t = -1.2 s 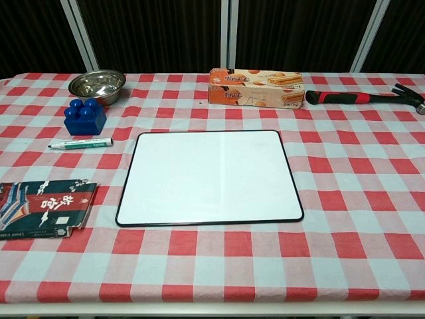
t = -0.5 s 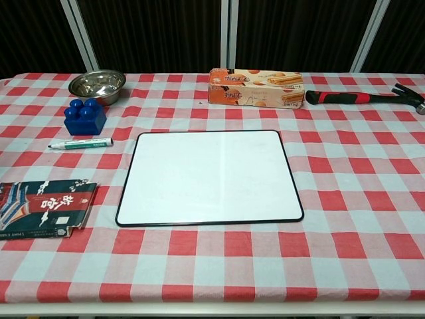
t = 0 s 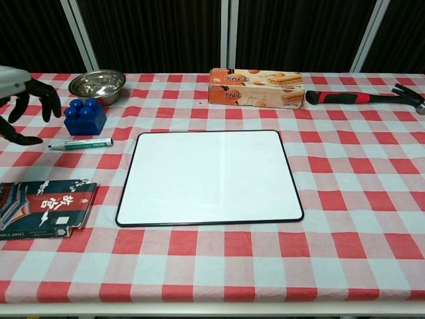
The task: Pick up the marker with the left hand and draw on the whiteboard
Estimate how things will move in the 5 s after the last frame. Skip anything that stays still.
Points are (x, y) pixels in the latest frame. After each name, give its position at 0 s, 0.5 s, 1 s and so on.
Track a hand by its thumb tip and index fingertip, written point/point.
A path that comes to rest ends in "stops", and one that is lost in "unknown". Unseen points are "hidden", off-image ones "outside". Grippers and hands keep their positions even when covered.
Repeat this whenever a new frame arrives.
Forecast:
green and white marker: (82, 144) (81, 144) (80, 148) (80, 151) (77, 154) (81, 148) (125, 135) (167, 148) (176, 162) (204, 161) (207, 156)
left robot hand: (42, 141)/(58, 116) (74, 151)/(86, 131) (86, 153)/(96, 136) (95, 160)/(102, 144) (93, 159)/(97, 147) (98, 151)/(100, 140) (138, 133)/(137, 123) (179, 148)/(180, 135) (189, 164)/(191, 151) (219, 163)/(221, 150) (222, 157)/(223, 145)

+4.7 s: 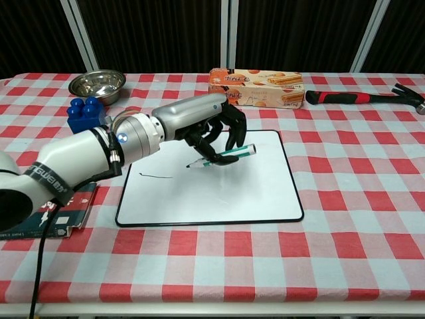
green and white marker: (222, 157) (197, 156) (192, 160) (183, 174) (182, 164) (185, 150) (179, 156) (168, 159) (181, 158) (189, 162) (203, 147)
left robot hand: (238, 159)/(239, 146) (211, 156)/(212, 144) (207, 160)/(207, 149) (198, 174)/(199, 162) (197, 162)/(197, 150) (200, 145)/(197, 134) (194, 151)/(191, 141) (184, 153)/(181, 143) (196, 153)/(193, 142) (205, 158)/(201, 147) (219, 141)/(215, 130)

